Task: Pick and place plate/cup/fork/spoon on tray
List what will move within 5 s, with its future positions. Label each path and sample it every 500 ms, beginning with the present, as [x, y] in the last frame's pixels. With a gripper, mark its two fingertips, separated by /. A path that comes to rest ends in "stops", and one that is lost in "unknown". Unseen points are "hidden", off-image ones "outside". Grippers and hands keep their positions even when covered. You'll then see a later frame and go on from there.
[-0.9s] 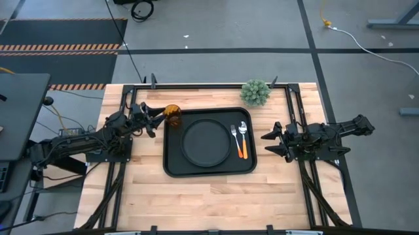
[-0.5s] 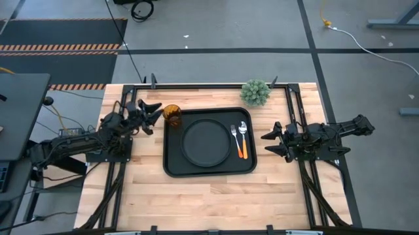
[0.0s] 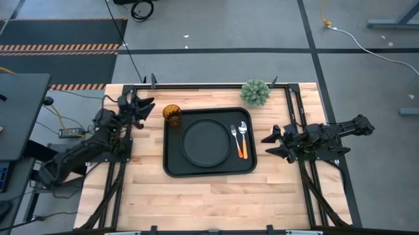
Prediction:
robot's left gripper: [155, 99]/[156, 104] [151, 100]/[152, 106] [157, 107]/[157, 114] [160, 110]/[161, 117] [160, 111]/[162, 117] [160, 110]/[161, 116] [160, 110]/[161, 116] [160, 110]/[161, 116] [158, 106]/[160, 112] [158, 107]/[160, 112] [152, 101]/[155, 105]

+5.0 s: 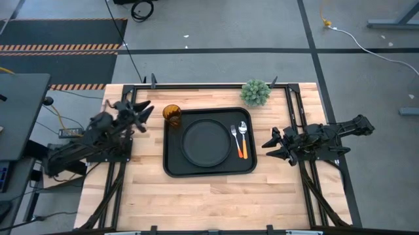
robot's left gripper: [152, 101]/[155, 105] [153, 107]/[155, 113] [155, 113]/[156, 121] [156, 120]/[157, 127] [161, 122]/[163, 129] [162, 142]/[160, 150] [160, 153]/[155, 161] [162, 146]/[159, 154] stops

